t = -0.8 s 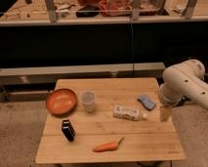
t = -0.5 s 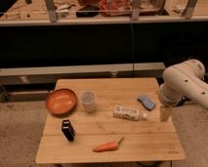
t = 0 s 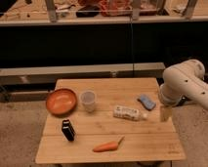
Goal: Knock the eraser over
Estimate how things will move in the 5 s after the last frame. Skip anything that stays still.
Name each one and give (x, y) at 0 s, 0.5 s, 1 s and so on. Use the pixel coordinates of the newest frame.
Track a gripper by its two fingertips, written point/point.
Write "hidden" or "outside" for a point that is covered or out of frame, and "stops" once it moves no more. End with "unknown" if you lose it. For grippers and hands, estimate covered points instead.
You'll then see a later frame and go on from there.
robot's right gripper: (161, 121)/(155, 97) (161, 121)/(155, 97) (160, 121)/(153, 98) (148, 123)/(139, 100) (137, 127)/(125, 104) (129, 131)/(114, 110) (123, 134)/(107, 114) (120, 137)/(103, 118) (117, 139)/(99, 120) (113, 140)/(97, 123) (104, 136)/(97, 130)

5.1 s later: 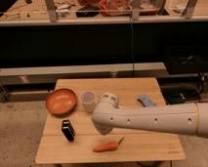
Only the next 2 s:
robot's right gripper: (103, 136)/(98, 131) (96, 135)/(95, 134) (89, 135)/(88, 134) (83, 134)/(81, 133) (76, 134)/(75, 133)

